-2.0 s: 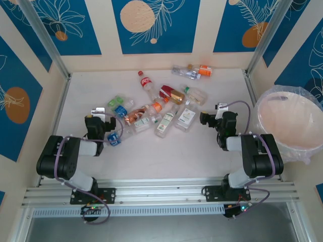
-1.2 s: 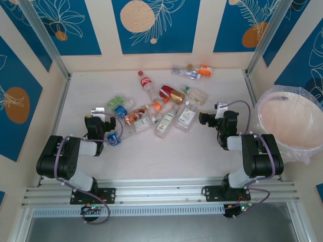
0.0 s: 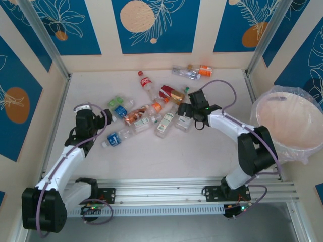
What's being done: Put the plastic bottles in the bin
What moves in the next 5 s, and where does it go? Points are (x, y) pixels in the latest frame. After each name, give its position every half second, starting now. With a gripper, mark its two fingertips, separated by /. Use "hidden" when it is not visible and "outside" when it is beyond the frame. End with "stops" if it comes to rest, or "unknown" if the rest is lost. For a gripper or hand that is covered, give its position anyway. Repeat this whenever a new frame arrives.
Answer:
wide clear bottle with white label: (187, 116) (186, 114) (186, 113) (185, 113) (182, 108) (187, 116) (194, 126) (194, 126) (197, 118) (227, 91) (290, 83)
robot's left gripper: (89, 119)/(106, 112) (90, 124)/(106, 116) (90, 128)/(106, 120) (90, 129)/(106, 121) (90, 130)/(106, 122) (92, 129)/(108, 122) (95, 129)/(111, 121) (93, 129)/(109, 121) (92, 129)/(108, 122) (96, 127)/(111, 120) (98, 125)/(113, 118)
robot's right gripper: (183, 110)/(200, 113) (181, 111)/(197, 115) (180, 110)/(196, 116) (180, 111)/(196, 117) (179, 106)/(191, 111) (188, 115)/(196, 118) (191, 117)/(207, 124) (187, 122)/(204, 126) (188, 125)/(202, 127) (212, 85)/(229, 87) (290, 88)/(310, 101)

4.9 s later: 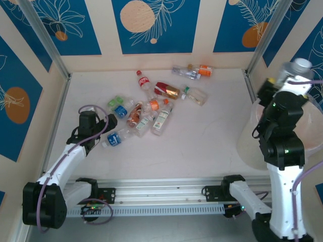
clear bottle with blue label: (118, 137) (118, 137) (118, 137) (118, 137) (118, 137) (118, 137) (118, 137) (118, 133) (119, 130) (119, 126) (145, 111)
white bin with plastic liner: (283, 128) (283, 128) (277, 126) (272, 126) stops
robot's left gripper: (98, 126)/(113, 119) (97, 123)/(113, 116) (97, 122)/(113, 114) (97, 121)/(112, 113) (94, 125)/(110, 117) (92, 138)/(105, 124) (107, 153)/(110, 135) (115, 148)/(113, 132) (118, 143)/(118, 135) (115, 132)/(116, 124) (140, 111)/(144, 104)
robot's right gripper: (274, 81)/(295, 90) (276, 104)/(292, 116) (256, 112)/(270, 123) (251, 108)/(266, 120) (256, 98)/(273, 113) (202, 90)/(218, 89) (168, 106)/(182, 99) (166, 109)/(181, 102) (168, 110)/(184, 104) (164, 115)/(178, 110) (151, 123)/(161, 115)

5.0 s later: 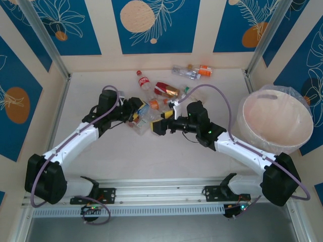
clear bottle with blue label: (145, 111) (148, 109) (156, 106) (216, 101) (252, 99) hidden hidden hidden hidden hidden hidden
robot's left gripper: (140, 111)/(144, 104) (142, 109)/(145, 102) (140, 110)/(147, 98) (124, 109)/(134, 100) (124, 109)/(135, 100) (126, 110)/(137, 101) (126, 111)/(137, 103) (125, 112)/(137, 104) (119, 118)/(131, 108) (115, 120)/(127, 110) (122, 123)/(136, 117)
robot's right gripper: (151, 123)/(161, 115) (147, 118)/(158, 111) (156, 114)/(165, 110) (201, 102)/(214, 99) (263, 114)/(280, 120) (264, 115)/(277, 124) (261, 116)/(273, 125) (261, 115)/(276, 126) (235, 94)/(252, 101) (175, 99)/(191, 99) (162, 109)/(180, 113)

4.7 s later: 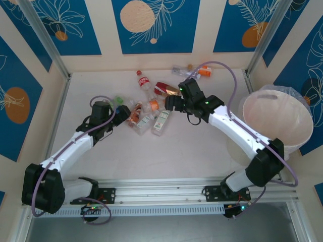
clear bottle with green-white label: (145, 123) (145, 123) (145, 123) (147, 120) (150, 115) (155, 113) (161, 117) (165, 118) (191, 112) (232, 104) (265, 97)
robot's left gripper: (114, 121)/(127, 111) (128, 124)/(142, 122) (131, 127)/(146, 128) (139, 128)/(149, 131) (139, 123)/(148, 125) (150, 120)/(157, 123) (157, 125)/(162, 129) (156, 122)/(165, 130) (144, 117)/(158, 122) (145, 117)/(160, 120) (146, 119)/(162, 122)
robot's right gripper: (169, 103)/(186, 104) (162, 110)/(179, 114) (165, 110)/(182, 115) (170, 111)/(187, 117) (171, 110)/(187, 115) (164, 104)/(174, 110) (166, 105)/(172, 108) (172, 103)/(176, 105) (187, 98)/(193, 97) (231, 93)/(241, 92) (272, 92)/(284, 95)

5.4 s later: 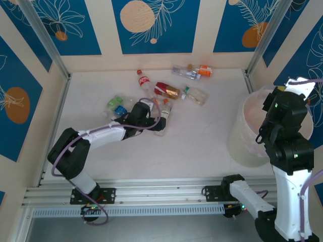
tall clear bottle with white label: (163, 119) (163, 119) (163, 119) (163, 119) (163, 121) (164, 114) (159, 104) (162, 104) (163, 103) (163, 102) (189, 91)
robot's left gripper: (148, 119)/(163, 122) (156, 106)/(172, 109) (159, 107)/(175, 110) (161, 109)/(175, 113) (164, 108)/(172, 111) (168, 101)/(174, 102) (145, 97)/(147, 91) (160, 104)/(159, 98) (160, 101)/(158, 94) (159, 103)/(156, 91) (149, 110)/(146, 92)
robot's right gripper: (285, 89)/(297, 94) (292, 111)/(302, 117) (276, 111)/(299, 124) (268, 100)/(292, 114) (254, 97)/(277, 109) (232, 94)/(251, 102) (196, 100)/(209, 95) (170, 113)/(181, 98) (156, 113)/(169, 97) (157, 105)/(167, 95) (183, 89)/(194, 82)

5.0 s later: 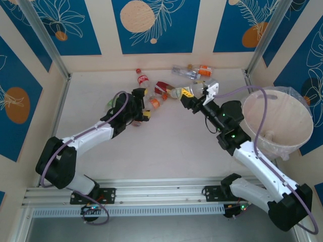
clear bottle with green-white label: (269, 137) hidden hidden hidden hidden hidden hidden (257, 128) (257, 128) (259, 129) (261, 131)
tall clear bottle with white label: (189, 91) (213, 81) (240, 76) (275, 77) hidden hidden hidden (267, 124) stops
robot's left gripper: (149, 110)/(146, 92) (132, 112)/(141, 99) (126, 116)/(137, 105) (125, 115)/(136, 105) (131, 113)/(142, 105) (132, 112)/(144, 104) (134, 110)/(145, 102) (134, 112)/(146, 103) (134, 112)/(146, 103) (131, 111)/(144, 104) (112, 116)/(127, 107)
robot's right gripper: (183, 89)/(194, 82) (202, 82)/(214, 78) (219, 76)/(234, 73) (266, 81)/(286, 82) (290, 102)/(307, 109) (281, 119)/(295, 126) (281, 118)/(302, 131) (285, 114)/(306, 129) (269, 104)/(291, 119) (240, 94)/(258, 103) (194, 102)/(209, 98)

